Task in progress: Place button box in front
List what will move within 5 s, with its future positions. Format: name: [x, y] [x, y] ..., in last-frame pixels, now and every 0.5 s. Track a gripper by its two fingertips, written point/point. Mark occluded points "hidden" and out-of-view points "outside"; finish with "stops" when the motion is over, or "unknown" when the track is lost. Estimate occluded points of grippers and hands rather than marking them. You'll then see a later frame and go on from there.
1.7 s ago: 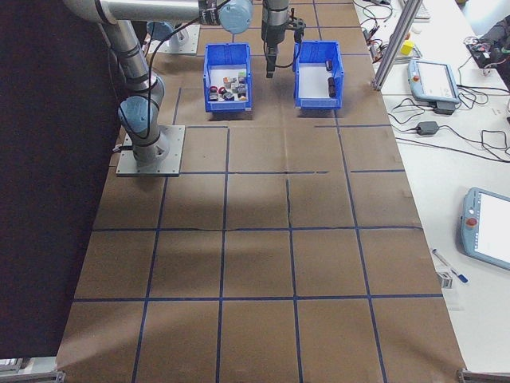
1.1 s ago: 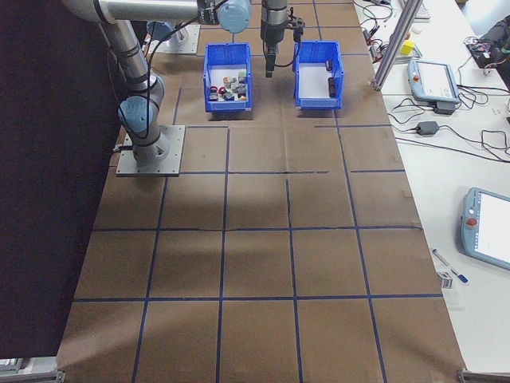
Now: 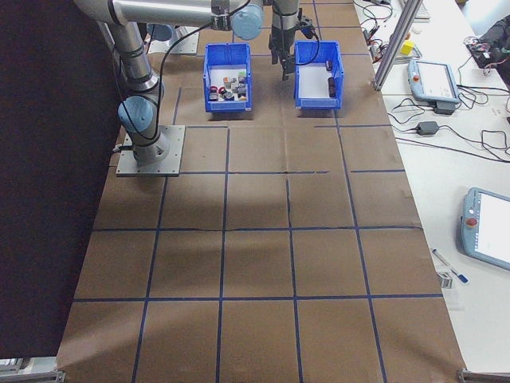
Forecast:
blue bin with black parts: [318, 75] [318, 75] [318, 75] [318, 75] [318, 75] [318, 75] [318, 75] [318, 75] [321, 75] [336, 76] [342, 100]
left gripper: outside outside outside outside outside outside [194, 52]/[215, 51] [190, 60]/[211, 60] [190, 63]/[210, 63] [195, 67]/[213, 67] [202, 65]/[209, 65]
right gripper: [285, 79]/[275, 65] [301, 66]/[284, 55] [315, 53]/[292, 46] [316, 48]/[293, 44] [311, 52]/[289, 49] [306, 55]/[284, 54] [303, 60]/[284, 59] [302, 61]/[289, 61] [303, 60]/[299, 60] [315, 61]/[311, 61] [320, 84]/[315, 84]

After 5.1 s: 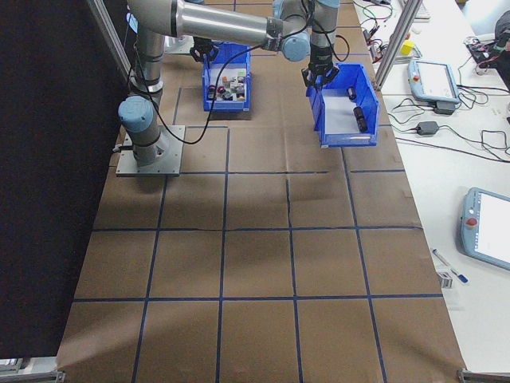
blue bin with colored buttons: [227, 77] [257, 66] [289, 58] [314, 58] [315, 66] [316, 73] [317, 78] stops
blue bin with black parts: [343, 105] [320, 122] [302, 133] [293, 135] [282, 134] [271, 132] [261, 128] [255, 113] [249, 98] [245, 89] [244, 88]
left gripper: [203, 65]/[208, 65] [234, 48]/[238, 47] [265, 41]/[269, 40] [289, 51]/[294, 49] [290, 57]/[295, 56] [291, 63]/[296, 62] [292, 67]/[296, 67] outside outside outside outside
right gripper: [320, 89]/[316, 89] [296, 104]/[291, 104] [277, 115]/[272, 115] [268, 116]/[264, 116] [258, 115]/[253, 115] [248, 113]/[243, 113] [239, 109]/[234, 109] [232, 95]/[228, 95] [226, 82]/[222, 82] [224, 74]/[218, 75] [225, 73]/[217, 73]

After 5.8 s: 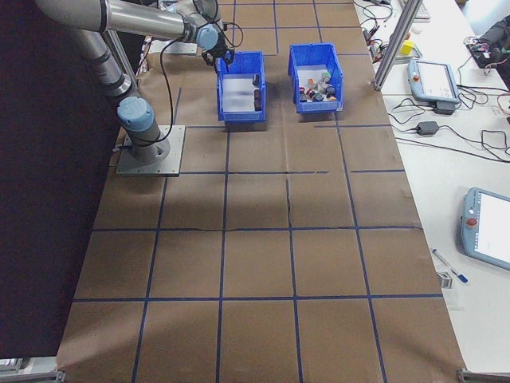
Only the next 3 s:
right gripper: [227, 70]/[215, 72] [242, 68]/[226, 67] [257, 66]/[237, 62] [265, 66]/[247, 59] [266, 69]/[255, 60] [268, 71]/[264, 60] [269, 73]/[268, 61]

